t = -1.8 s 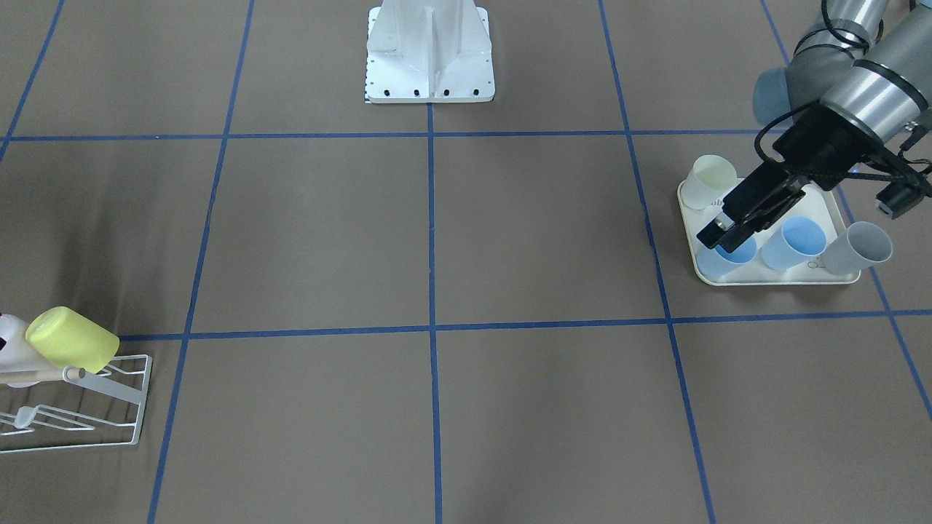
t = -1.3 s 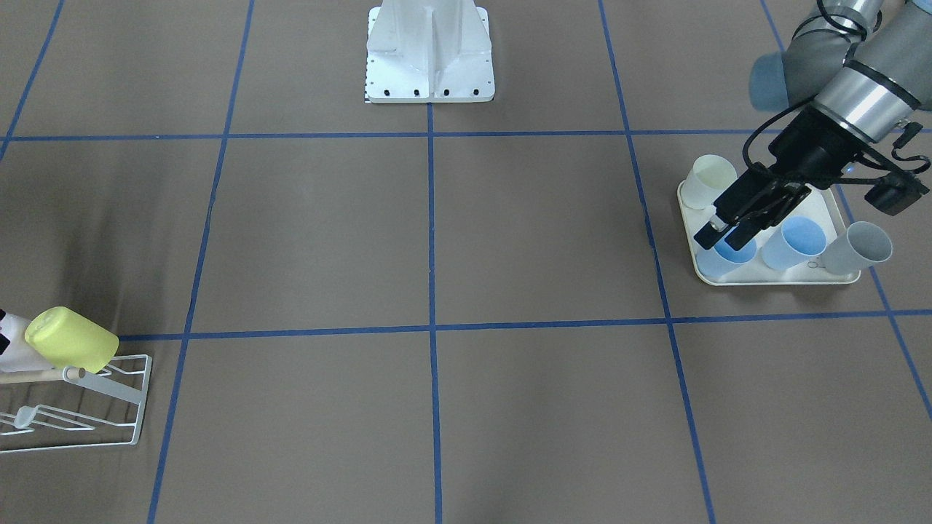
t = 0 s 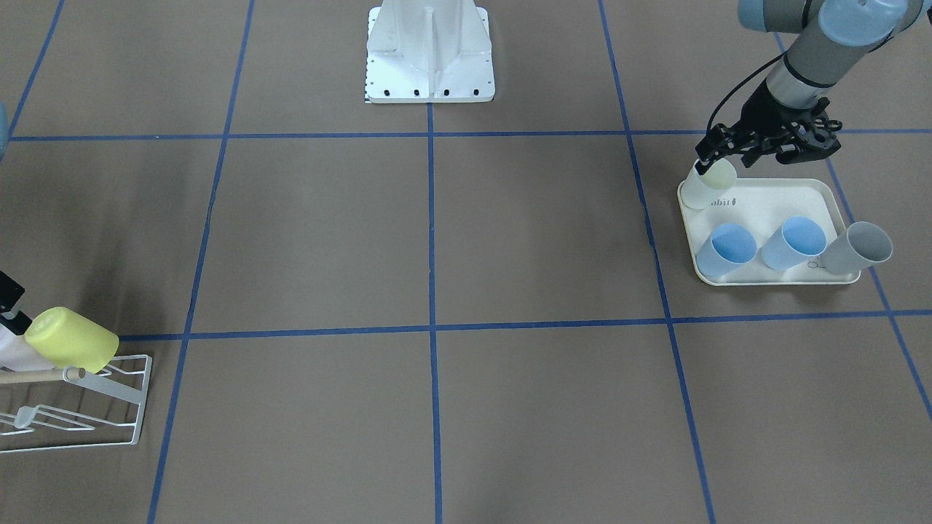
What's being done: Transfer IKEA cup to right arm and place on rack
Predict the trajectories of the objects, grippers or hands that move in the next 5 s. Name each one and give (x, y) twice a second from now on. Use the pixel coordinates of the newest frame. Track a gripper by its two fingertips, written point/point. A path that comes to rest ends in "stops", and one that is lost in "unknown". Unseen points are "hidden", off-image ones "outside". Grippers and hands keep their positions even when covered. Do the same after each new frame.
cream white cup: (708, 182) (707, 182) (706, 182) (688, 175) (671, 168) (654, 161) (597, 156) (542, 146) (506, 117) (474, 88) (446, 58)
robot's left gripper: (743, 165)/(701, 171) (753, 167)/(711, 174) (741, 178)/(715, 183) (721, 166)/(720, 166) (720, 146)/(719, 146) (668, 158)/(667, 158) (618, 168)/(617, 168) (554, 146)/(554, 146) (501, 108)/(501, 108) (458, 70)/(459, 70) (443, 51)/(443, 51)
robot's right gripper: (25, 326)/outside (45, 303)/outside (50, 300)/outside (56, 300)/outside (113, 291)/(58, 295) (231, 236)/(189, 249) (304, 164)/(276, 191) (351, 107)/(333, 145) (374, 52)/(365, 104) (398, 24)/(392, 82) (409, 18)/(403, 76)

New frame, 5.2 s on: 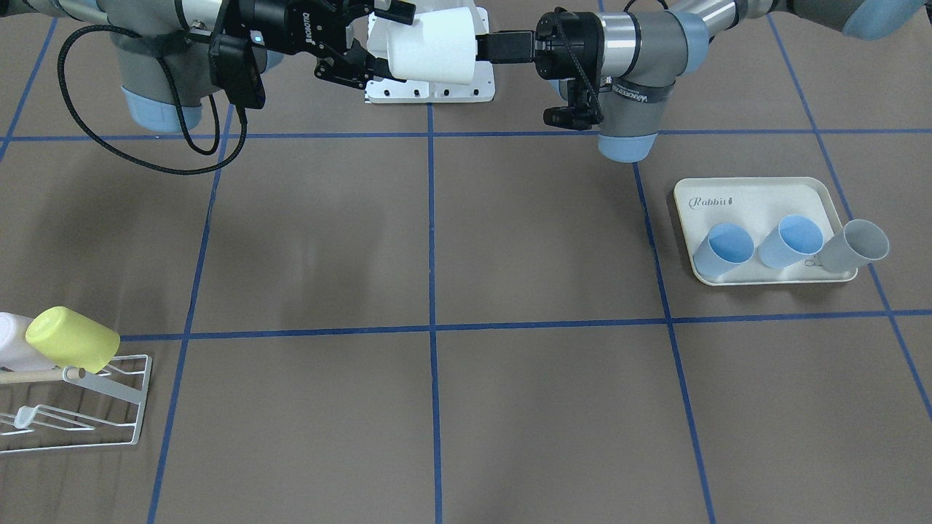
cream white cup: (434, 45) (433, 43) (433, 40) (423, 47) (371, 102) (287, 183) (211, 253) hidden hidden hidden hidden
robot's left gripper: (440, 49)/(440, 49) (439, 48)/(440, 48) (441, 47)/(446, 46) (463, 54)/(484, 47) (539, 118)/(564, 108) (672, 196)/(671, 181) (822, 237)/(809, 222) (902, 261)/(879, 251) (924, 266)/(895, 258) stops
robot's right gripper: (412, 18)/(407, 74) (418, 25)/(413, 70) (417, 22)/(413, 66) (412, 19)/(409, 63) (368, 58)/(365, 102) (271, 169)/(259, 205) (163, 257)/(138, 285) outside outside outside outside

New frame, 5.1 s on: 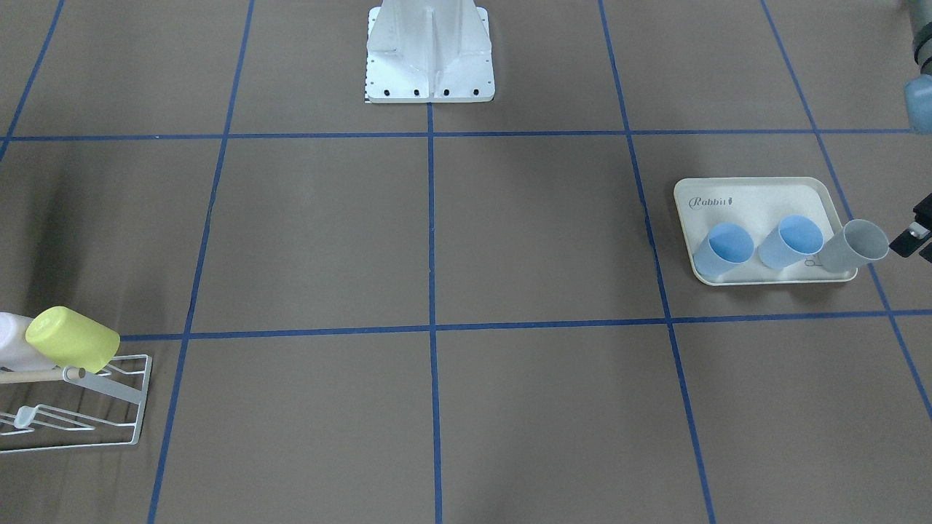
grey cup: (855, 247) (855, 247) (855, 247) (855, 247) (855, 247) (854, 247) (853, 246) (850, 244) (840, 236) (848, 226) (865, 210)
robot's left gripper: (924, 260)/(896, 253) (925, 259)/(897, 252) (924, 257)/(896, 249) (930, 255)/(899, 249) outside/(911, 248) outside/(906, 245) (918, 239)/(875, 244) (889, 243)/(865, 246) (859, 238)/(858, 238) (866, 231)/(865, 231) (887, 208)/(886, 208)
robot's right gripper: outside outside outside outside outside outside outside outside outside outside (17, 266)/outside

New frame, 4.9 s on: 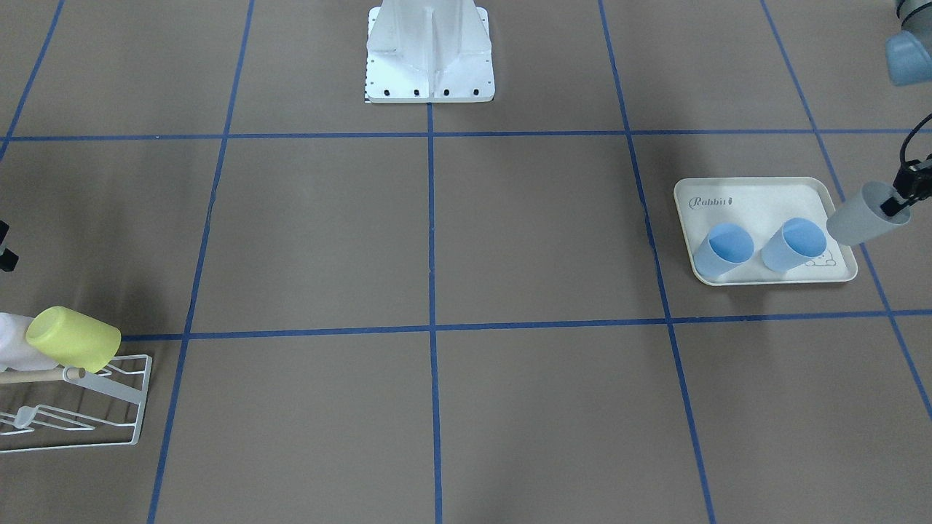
grey cup: (868, 214) (846, 180) (751, 171) (646, 164) (546, 149) (471, 118) (452, 95) (433, 72) (416, 51) stops
robot's left gripper: (887, 213)/(886, 214) (871, 176)/(870, 177) (781, 160)/(780, 160) (633, 170)/(632, 170) (510, 146)/(510, 145) (473, 108)/(473, 108) (448, 76)/(448, 76) (429, 65)/(429, 65) (421, 60)/(421, 59) stops
robot's right gripper: (11, 265)/outside (90, 258)/(31, 268) (190, 217)/(150, 233) (282, 166)/(255, 193) (325, 114)/(309, 153) (353, 59)/(344, 112) (379, 28)/(374, 87) (392, 21)/(387, 80) (401, 19)/(396, 76) (404, 24)/(399, 73) (405, 26)/(400, 71)

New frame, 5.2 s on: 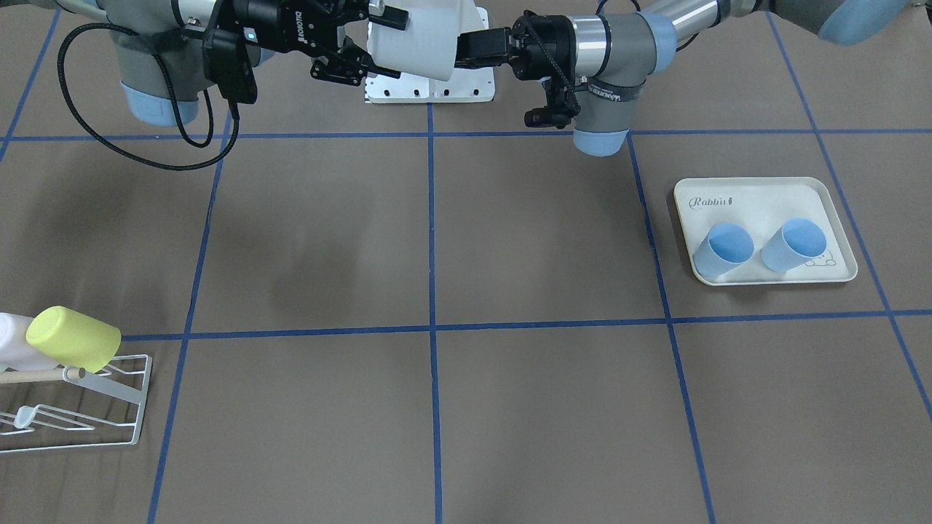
grey cup: (415, 42) (409, 42) (340, 109) (226, 223) (115, 335) (47, 390) (5, 426) (9, 424) (15, 422) (29, 423) (43, 423)
robot's left gripper: (418, 55)/(419, 53) (442, 75)/(460, 60) (530, 159)/(545, 143) (647, 238)/(633, 228) (772, 274)/(745, 269) (870, 295)/(828, 288) (929, 306)/(874, 300) outside/(879, 287) outside/(879, 283) (925, 280)/(873, 280) (885, 252)/(838, 256)
robot's right gripper: (405, 25)/(401, 69) (397, 26)/(393, 70) (329, 111)/(319, 150) (231, 245)/(198, 271) (119, 326)/(67, 341) (25, 399)/outside outside outside (15, 422)/outside (34, 414)/outside (49, 412)/outside

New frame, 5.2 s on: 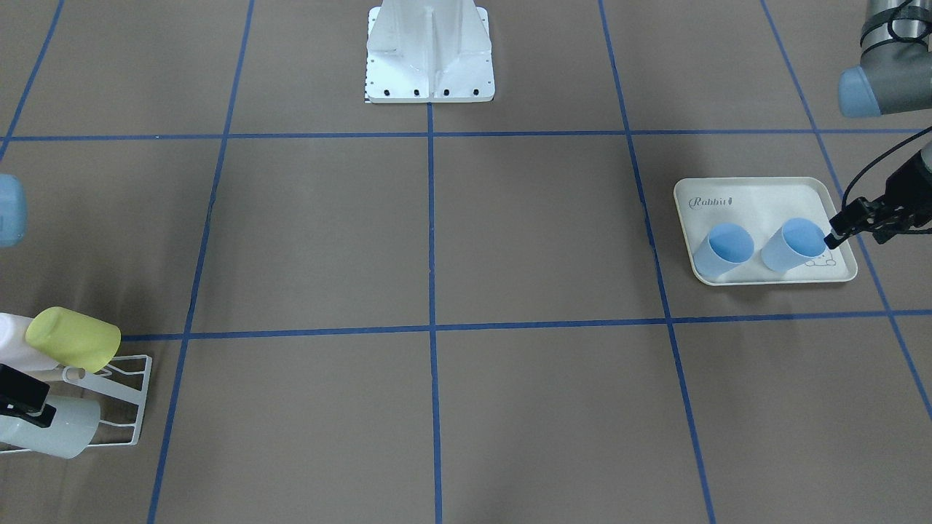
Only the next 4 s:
light blue cup: (792, 245) (792, 243) (791, 242) (791, 240) (787, 233) (784, 224) (780, 216) (651, 185) (550, 162)
robot's left gripper: (875, 241)/(829, 246) (854, 231)/(812, 235) (833, 231)/(798, 234) (810, 235)/(808, 235) (821, 230)/(820, 230) (836, 206)/(834, 207) (787, 203)/(786, 203) (681, 193)/(680, 193) (517, 140)/(517, 139)
robot's right gripper: (48, 416)/outside (20, 413)/outside (1, 357)/outside (12, 314)/outside (58, 302)/outside (142, 280)/(84, 286) (230, 235)/(181, 244) (291, 192)/(251, 209) (312, 146)/(283, 172)

